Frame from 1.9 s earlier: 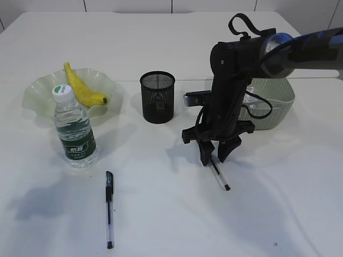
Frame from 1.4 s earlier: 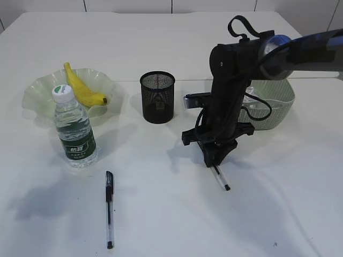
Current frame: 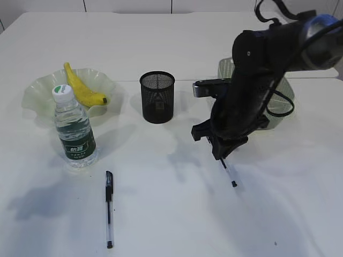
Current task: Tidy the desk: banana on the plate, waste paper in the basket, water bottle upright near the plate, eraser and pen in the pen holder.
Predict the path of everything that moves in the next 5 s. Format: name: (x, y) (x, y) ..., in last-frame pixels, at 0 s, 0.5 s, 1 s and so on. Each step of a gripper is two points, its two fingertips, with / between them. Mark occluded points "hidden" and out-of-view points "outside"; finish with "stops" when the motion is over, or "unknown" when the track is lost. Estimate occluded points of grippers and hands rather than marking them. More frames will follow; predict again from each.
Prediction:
clear pen with black cap: (219, 153) (225, 141) (212, 90) (198, 61) (184, 46) (169, 37) (162, 40) (159, 50) (159, 53) stops
robot's right gripper: (218, 155)/(220, 154) (223, 147)/(225, 146) (212, 92)/(215, 91) (200, 67)/(202, 66) (180, 51)/(183, 50) (170, 41)/(172, 40) (164, 45)/(166, 44) (161, 52)/(163, 52) (160, 56)/(162, 56) stops

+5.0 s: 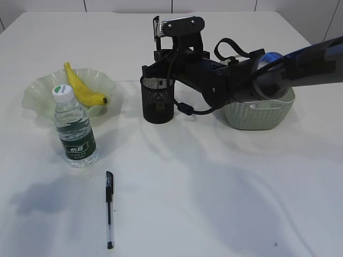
clear pen with black cap: (159, 53) (154, 78) (153, 88) stops
robot's left gripper: outside outside outside outside outside outside outside outside (13, 192)/(44, 189) (49, 168)/(77, 164) (96, 173)/(123, 170)
robot's right gripper: (160, 56)/(163, 56) (158, 57)/(165, 55) (158, 57)/(165, 55) (162, 42)/(169, 41) (185, 34)/(194, 32) (219, 103)/(228, 100) (250, 164)/(260, 162) (316, 148)/(335, 146) (333, 146)/outside (335, 149)/outside (335, 149)/outside

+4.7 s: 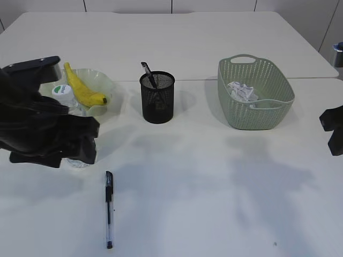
clear pen with black cap: (109, 209) (109, 209) (109, 209) (109, 209) (109, 209) (109, 209) (111, 209) (117, 199) (129, 160) (153, 115) (164, 96)
robot's left gripper: (68, 162)/(95, 158) (95, 184)/(122, 180) (102, 194)/(127, 188) (107, 198)/(131, 192) (107, 201)/(131, 195) (106, 204)/(128, 199) (113, 204)/(121, 202) (120, 200)/(121, 200) (131, 159)/(133, 159) (161, 105)/(162, 105) (161, 93)/(162, 93)

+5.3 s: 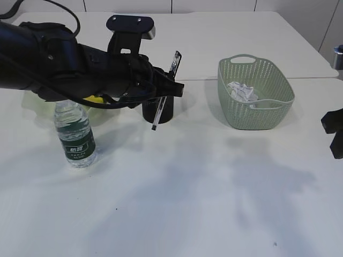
clear pen with black cap: (166, 90) (168, 64) (162, 47) (159, 40) (160, 38) (157, 43) (160, 45) (161, 52) (162, 59) (163, 64) (162, 66)
robot's left gripper: (171, 85)/(172, 86) (167, 64)/(168, 64) (163, 45)/(164, 45) (164, 31)/(165, 31) (162, 34)/(163, 34) (159, 41)/(160, 41) (163, 42)/(165, 42) (164, 51)/(166, 51) (166, 55)/(167, 55) (167, 59)/(168, 59) (166, 62)/(168, 62)

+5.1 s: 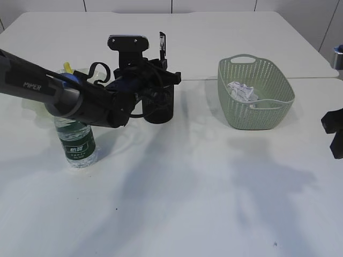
clear pen with black cap: (162, 66) (158, 86) stops
robot's left gripper: (165, 62)/(169, 62) (163, 61)/(171, 62) (163, 58)/(171, 58) (152, 35)/(161, 35) (104, 22)/(113, 21) (29, 32)/(41, 31) outside outside outside outside outside
robot's right gripper: (337, 152)/outside (337, 152)/outside (337, 152)/outside (337, 152)/outside (337, 151)/outside (330, 141)/outside (324, 86)/outside outside outside outside outside

